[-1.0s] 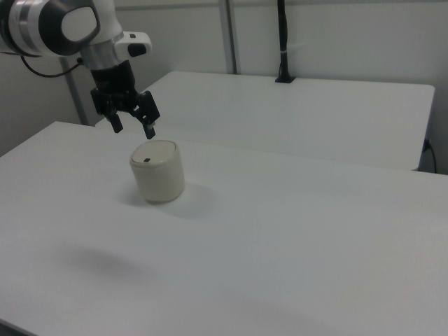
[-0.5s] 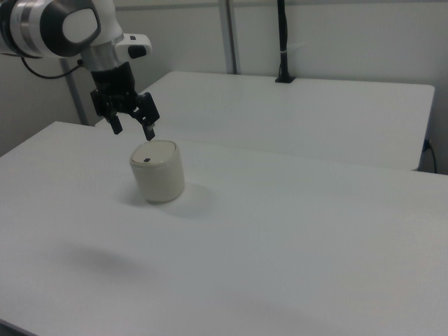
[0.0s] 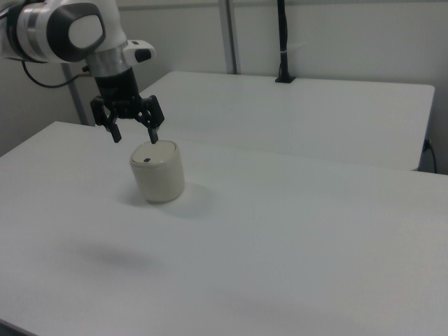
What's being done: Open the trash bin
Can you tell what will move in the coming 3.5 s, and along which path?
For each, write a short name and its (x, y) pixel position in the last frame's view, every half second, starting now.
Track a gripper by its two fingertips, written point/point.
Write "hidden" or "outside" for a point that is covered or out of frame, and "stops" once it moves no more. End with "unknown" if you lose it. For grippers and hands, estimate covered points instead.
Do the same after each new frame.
small cream trash bin with lid: (158, 171) (158, 171) (158, 171) (159, 171) (159, 170) (159, 163) stops
gripper: (155, 141)/(121, 141) (153, 142)/(142, 142) (151, 133)/(151, 133) (149, 148)/(149, 147) (149, 158)/(149, 158) (148, 147)/(148, 147) (133, 133)/(124, 127) (132, 135)/(109, 125)

